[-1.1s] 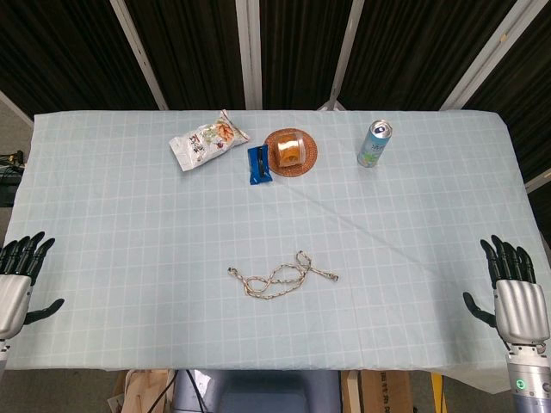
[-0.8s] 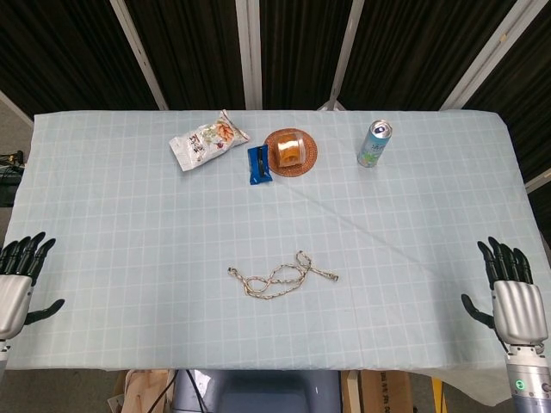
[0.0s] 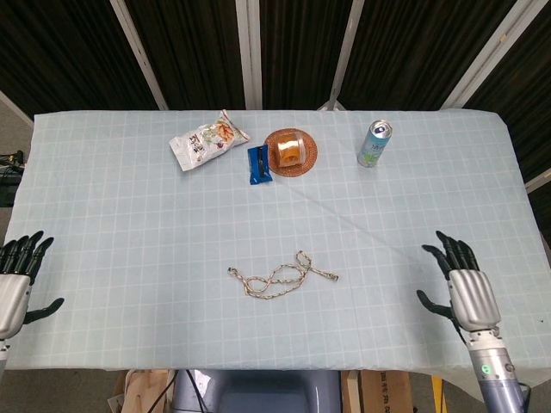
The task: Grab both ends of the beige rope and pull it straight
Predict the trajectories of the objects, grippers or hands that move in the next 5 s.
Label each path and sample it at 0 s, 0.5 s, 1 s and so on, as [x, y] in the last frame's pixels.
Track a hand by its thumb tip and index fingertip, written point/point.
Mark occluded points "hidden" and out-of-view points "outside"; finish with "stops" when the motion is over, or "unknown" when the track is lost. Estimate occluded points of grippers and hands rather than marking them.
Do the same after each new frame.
left robot hand: [63, 299]/[53, 238] [64, 299]/[53, 237] [65, 298]/[54, 237] [65, 298]/[55, 237] [65, 298]/[54, 237] [65, 298]/[54, 237] [65, 298]/[54, 237] [104, 285]/[104, 237] [172, 276]/[179, 246] [217, 277]/[224, 258] [231, 277]/[236, 264]
right robot hand: [418, 291]/[423, 246] [366, 279]/[367, 260] [340, 279]/[343, 265] [329, 280]/[331, 267] [326, 279]/[328, 271] [327, 279]/[329, 273] [330, 278]/[331, 274] [333, 282]/[334, 279] [340, 282]/[341, 278] [346, 279]/[346, 275] [350, 277]/[350, 273]

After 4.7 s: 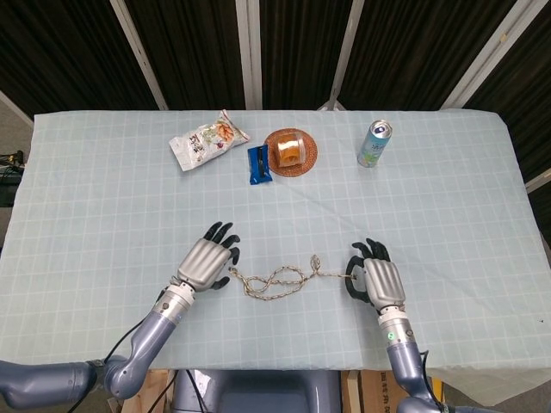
beige braided rope: [290, 279] [291, 279] [292, 279] [294, 280] [294, 279] [292, 276] [285, 266] [279, 250] [274, 252] [273, 259] [274, 264]
left robot hand: [228, 279]/[234, 263] [233, 276]/[238, 265] [237, 276]/[240, 268] [239, 277]/[241, 273] [231, 269]/[232, 266] [217, 259]/[217, 255] [176, 239]/[176, 234] [121, 234]/[121, 230] [103, 243]/[102, 238] [94, 256]/[92, 252] [95, 267]/[93, 263]
right robot hand: [347, 278]/[348, 274] [351, 276]/[352, 273] [351, 276]/[352, 273] [352, 276]/[353, 273] [358, 273]/[359, 270] [367, 269]/[368, 266] [394, 261]/[395, 257] [426, 256]/[427, 253] [435, 257]/[437, 254] [441, 258]/[442, 255] [442, 262]/[444, 259]

